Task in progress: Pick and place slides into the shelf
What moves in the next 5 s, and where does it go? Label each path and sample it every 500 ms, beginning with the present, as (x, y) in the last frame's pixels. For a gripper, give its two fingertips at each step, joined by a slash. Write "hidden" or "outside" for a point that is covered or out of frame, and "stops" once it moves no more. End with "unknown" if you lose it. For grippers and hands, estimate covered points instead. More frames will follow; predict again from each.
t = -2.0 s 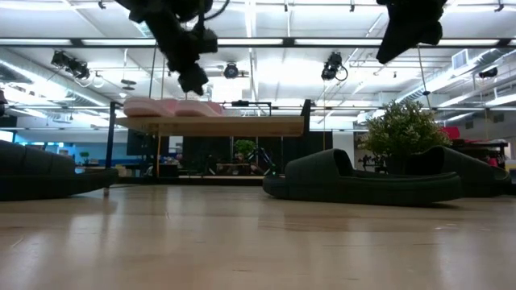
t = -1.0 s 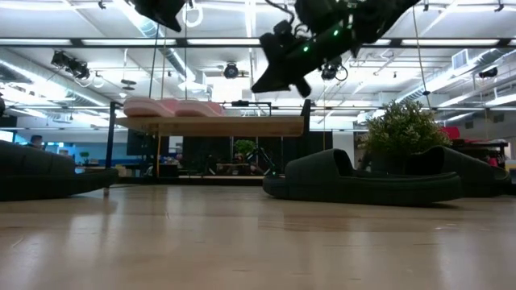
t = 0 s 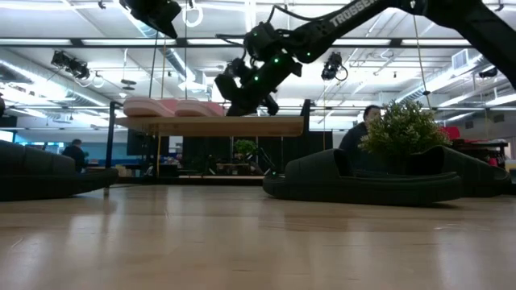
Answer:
pink slide: (199, 109) (198, 109) (193, 109) (186, 108) stops
robot's left gripper: (176, 35)/(176, 35) (176, 36)/(176, 36) (176, 36)/(176, 36) (175, 36)/(176, 36) (177, 45)/(178, 45) (190, 42)/(190, 41) (195, 49)/(195, 49) (196, 56)/(196, 56) (194, 73)/(194, 72) (195, 84)/(195, 84) (195, 84)/(195, 84)
robot's right gripper: (226, 117)/(226, 117) (231, 118)/(231, 118) (218, 112)/(218, 112) (220, 111)/(220, 111) (251, 73)/(251, 73) outside (510, 53)/(510, 55) outside outside outside outside

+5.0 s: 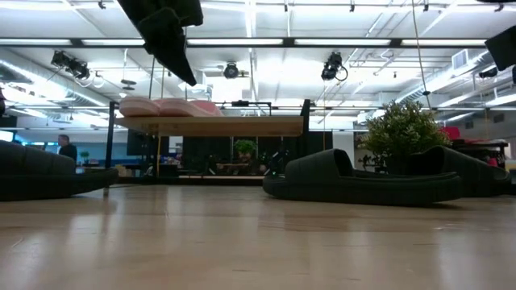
black slide: hidden (510, 186) (505, 179) (467, 130) (370, 52) (293, 63) (283, 86) (283, 94) (285, 99) (290, 104) (290, 106)
robot's left gripper: (195, 84)/(195, 84) (195, 84)/(195, 83) (195, 83)/(195, 83) (193, 84)/(193, 84) (184, 88)/(184, 88) (179, 84)/(179, 83) (169, 87)/(169, 87) (169, 87)/(169, 87) (169, 87)/(169, 87) (169, 88)/(169, 87) (147, 96)/(147, 96)
robot's right gripper: outside outside outside (490, 127)/(490, 127) (341, 2)/(341, 2) (272, 46)/(272, 46) (277, 72)/(277, 72) (277, 77)/(277, 77) (279, 83)/(279, 83) (282, 89)/(281, 87) (280, 83)/(280, 80)

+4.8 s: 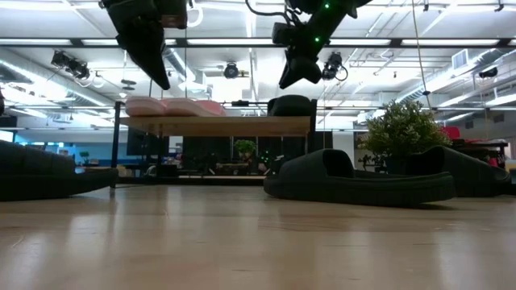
black slide: (356, 180) (356, 180) (356, 180) (356, 180) (356, 180) (356, 180) (356, 180) (355, 180) (350, 180) (334, 180) (314, 179)
robot's left gripper: (168, 88)/(167, 88) (111, 101)/(110, 101) (71, 86)/(59, 81) (28, 90)/(0, 85) (1, 132)/outside (14, 144)/outside (30, 142)/(12, 144) (30, 142)/(13, 143) (30, 142)/(13, 143) (30, 142)/(15, 143) (64, 69)/(52, 59)
robot's right gripper: (280, 87)/(280, 84) (286, 73)/(285, 70) (288, 22)/(287, 22) (294, 7)/(293, 9) outside/(295, 3) (331, 28)/(328, 31) (361, 135)/(354, 130) (348, 145)/(341, 139) (333, 155)/(324, 146) (322, 158)/(314, 149) (302, 147)/(302, 146)

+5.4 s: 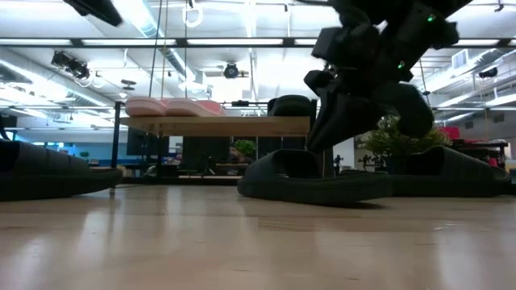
black slide: (312, 180) (312, 180) (312, 180) (313, 180) (313, 182) (325, 169) (338, 161) (356, 111) (374, 51) (308, 25) (249, 44)
robot's left gripper: (121, 25)/(116, 19) (209, 70)/(211, 68) (237, 134)/(239, 133) (259, 162)/(260, 162) (270, 168)/(271, 168) (273, 169)/(273, 169) (270, 174)/(270, 174) (280, 154)/(280, 153) (277, 45)/(277, 44) outside outside
robot's right gripper: (312, 149)/(308, 146) (309, 144)/(300, 134) (302, 143)/(294, 133) (299, 140)/(291, 131) (298, 181)/(288, 166) (284, 154)/(279, 141) (287, 149)/(285, 144) (319, 88)/(318, 87) (322, 35)/(322, 34) (291, 23)/(291, 22) (246, 34)/(246, 34)

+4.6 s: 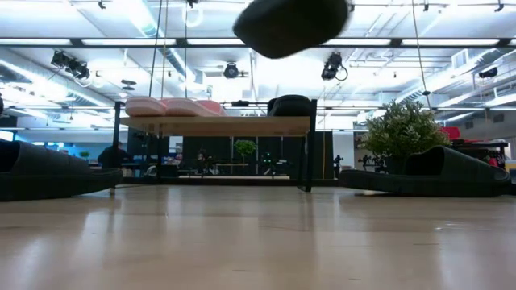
black slide: (291, 22) (239, 50) (241, 87) (250, 102) (249, 102) (243, 95) (245, 101) (247, 106) stops
robot's left gripper: outside outside outside outside outside outside outside outside outside (147, 36)/(146, 34) (17, 56)/(14, 55)
robot's right gripper: (276, 14)/(276, 14) (240, 42)/(240, 41) (246, 80)/(246, 79) (253, 98)/(253, 96) (248, 105)/(252, 99) (248, 94)/(252, 88) (254, 104)/(259, 99) (252, 106)/(256, 101) (264, 96)/(268, 93) (320, 50)/(320, 51) (385, 91)/(375, 89)

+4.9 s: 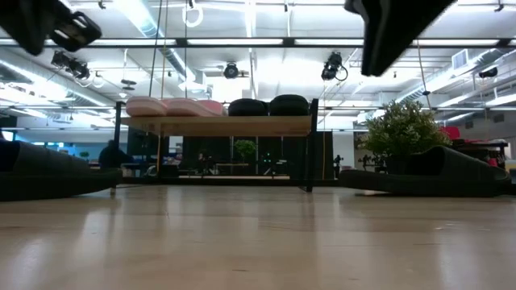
black slide: (46, 174) (46, 174) (46, 174) (46, 174) (46, 174) (50, 176) (69, 168) (150, 163) (204, 174) (215, 176) (215, 176)
robot's left gripper: (37, 52)/(34, 51) outside outside outside (13, 138)/(0, 142) (33, 153)/(23, 159) (75, 139)/(75, 140) (167, 134)/(167, 134) (213, 148)/(214, 149) (218, 147)/(221, 151) (145, 174)/(145, 174)
robot's right gripper: (374, 76)/(365, 76) (395, 110)/(386, 107) (392, 110)/(384, 106) (391, 109)/(383, 106) (391, 109)/(383, 106) (391, 109)/(382, 106) (391, 109)/(382, 106) (380, 112)/(372, 108) (378, 112)/(370, 108) stops

